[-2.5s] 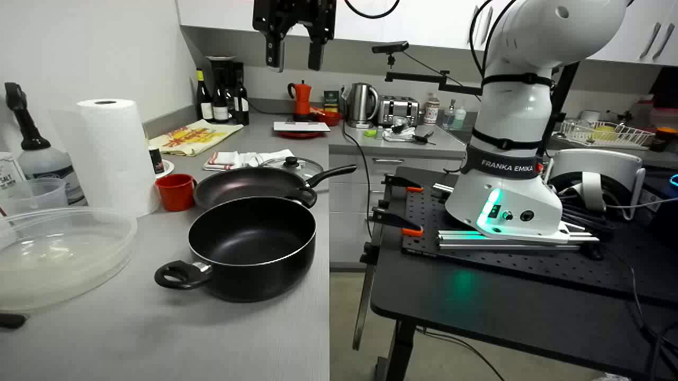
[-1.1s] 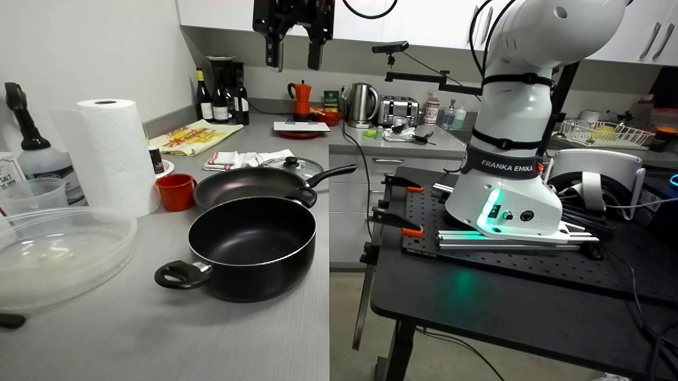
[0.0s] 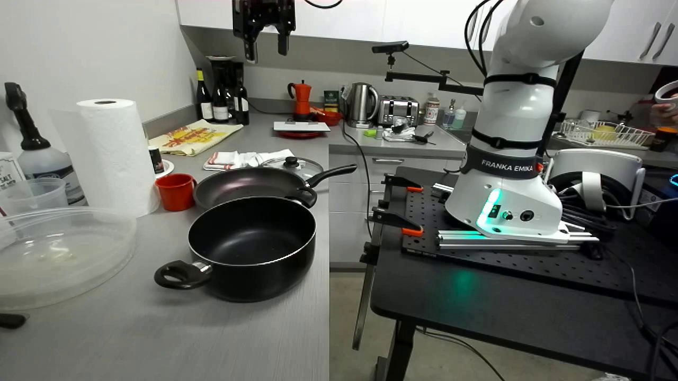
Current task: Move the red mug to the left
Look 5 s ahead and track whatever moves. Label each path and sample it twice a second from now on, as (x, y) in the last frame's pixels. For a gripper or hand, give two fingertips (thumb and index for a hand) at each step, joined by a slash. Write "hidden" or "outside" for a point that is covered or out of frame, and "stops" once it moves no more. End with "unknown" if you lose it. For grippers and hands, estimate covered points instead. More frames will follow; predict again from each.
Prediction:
human hand: (663, 99)/(651, 108) (624, 130)/(610, 142) (642, 99)/(625, 110) (663, 64)/(645, 74) (644, 80)/(626, 88) (632, 108)/(615, 116) (626, 125)/(608, 134) (639, 122)/(623, 131) (653, 119)/(637, 129) (663, 117)/(648, 126) (664, 115)/(649, 123)
gripper: (281, 54)/(252, 62) (252, 61)/(236, 71) (220, 83)/(216, 95) (200, 97)/(207, 108) (201, 100)/(208, 111) (203, 130)/(211, 141) (196, 149)/(205, 158) (184, 166)/(196, 175) (178, 173)/(194, 181) (180, 177)/(199, 184) (188, 185)/(200, 189)

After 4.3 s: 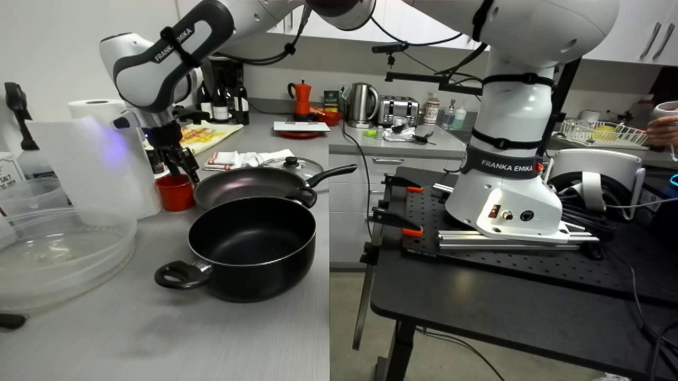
red mug: (177, 193) (177, 192) (178, 192) (180, 188) (178, 183) (182, 169) (192, 160) (205, 160) (205, 163) (188, 172) (158, 184)
human hand: (662, 117)/(647, 127) (664, 115)/(648, 124) (665, 113)/(649, 122) (665, 106)/(649, 114) (664, 85)/(648, 94) (670, 74)/(658, 86) (675, 71)/(668, 80) outside outside outside outside
gripper: (178, 175)/(196, 183) (185, 183)/(201, 188) (191, 187)/(196, 189) (188, 185)/(190, 185) (184, 178)/(186, 179) (186, 161)/(188, 162) (197, 156)/(198, 157) (212, 155)/(213, 156) (210, 157)/(211, 159) (189, 165)/(189, 166) (155, 173)/(153, 174)

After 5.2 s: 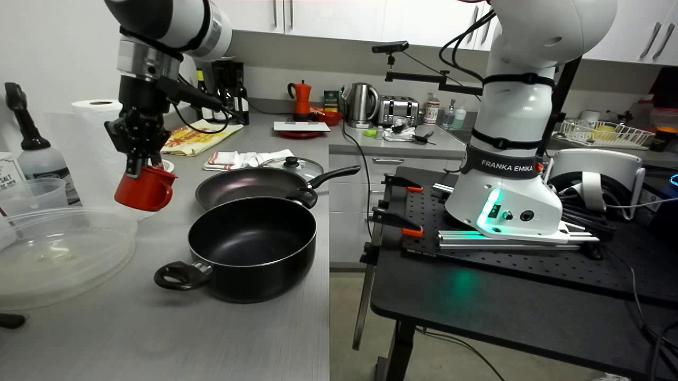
red mug: (144, 189) (127, 201) (139, 202) (158, 202) (172, 206) (178, 219) (184, 227) stops
gripper: (139, 177)/(136, 177) (114, 190)/(109, 190) (106, 187)/(101, 186) (142, 184)/(137, 183) (158, 198)/(154, 198) (162, 210)/(158, 210) (167, 220)/(163, 220) (175, 224)/(159, 225) (185, 221)/(146, 224) (171, 212)/(123, 214) (152, 191)/(96, 187)

